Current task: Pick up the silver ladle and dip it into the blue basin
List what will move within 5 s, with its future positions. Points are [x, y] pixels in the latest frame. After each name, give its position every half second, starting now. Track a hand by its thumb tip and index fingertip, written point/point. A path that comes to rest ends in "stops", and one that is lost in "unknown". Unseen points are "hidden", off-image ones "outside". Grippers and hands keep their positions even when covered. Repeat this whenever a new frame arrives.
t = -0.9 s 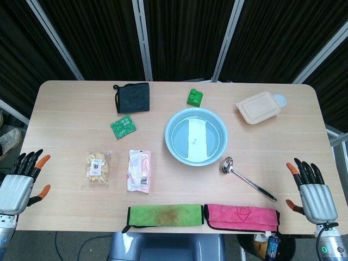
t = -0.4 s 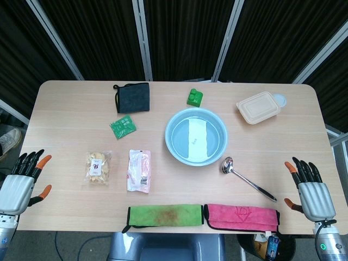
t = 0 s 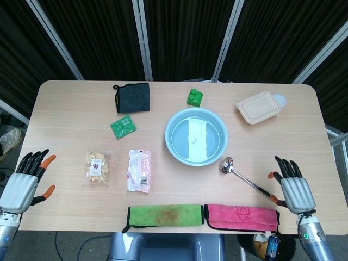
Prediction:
silver ladle: [247, 180] [247, 180] [247, 180] [247, 180] [247, 180] [247, 180] [247, 180] [247, 183] [248, 187] [253, 188] [257, 188]
right robot hand: [271, 196]/[269, 177] [264, 188]/[264, 176] [260, 190]/[260, 177] [254, 191]/[254, 179] [249, 189]/[249, 177] [252, 188]/[251, 178] [252, 189]/[250, 181] [253, 188]/[251, 182] [254, 188]/[251, 183] [258, 189]/[257, 184] [263, 189]/[262, 184]

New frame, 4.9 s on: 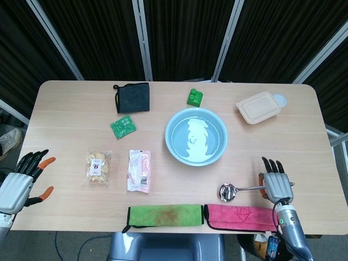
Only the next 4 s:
silver ladle: [256, 189] [262, 184] [261, 164] [254, 153] [234, 148] [217, 144] [211, 145] stops
left robot hand: [53, 187]/[55, 158] [52, 187]/[54, 158] [53, 187]/[55, 158] [53, 186]/[55, 158] [48, 184]/[49, 155] [46, 181]/[46, 152] stops
right robot hand: [262, 190]/[260, 185] [269, 186]/[268, 181] [269, 166]/[268, 162] [263, 155]/[262, 151] [243, 148]/[241, 144] [226, 144]/[225, 140] [222, 144]/[221, 140] [219, 144]/[217, 140] [219, 144]/[217, 139]

